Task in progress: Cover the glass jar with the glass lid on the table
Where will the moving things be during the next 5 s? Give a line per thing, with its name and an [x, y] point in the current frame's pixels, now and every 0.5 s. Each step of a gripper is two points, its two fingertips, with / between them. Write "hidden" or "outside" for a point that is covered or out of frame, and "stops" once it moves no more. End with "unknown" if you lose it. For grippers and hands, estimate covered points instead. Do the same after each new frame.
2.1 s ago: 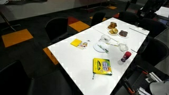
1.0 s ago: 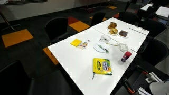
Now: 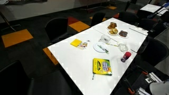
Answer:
gripper: [150, 30]/[149, 33] [146, 36]/[145, 39] [140, 35]/[139, 39] [137, 36]/[137, 39] [133, 37]/[131, 41] [130, 41]/[128, 45] [130, 42]/[127, 46] [127, 43]/[125, 46] [125, 44]/[124, 45] stops

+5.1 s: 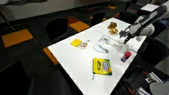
clear glass lid: [123, 46] [122, 45] [120, 39] [117, 37] [113, 36] [110, 36] [107, 37] stops
gripper: [125, 43]/[124, 43] [124, 42]/[123, 42] [122, 35]/[121, 36] [117, 32]/[116, 32] [113, 32]/[112, 33] [112, 32]/[112, 33] [108, 34]/[108, 34] [108, 35]/[107, 35] [108, 34]/[107, 35] [107, 33]/[106, 34] [106, 30]/[104, 32]

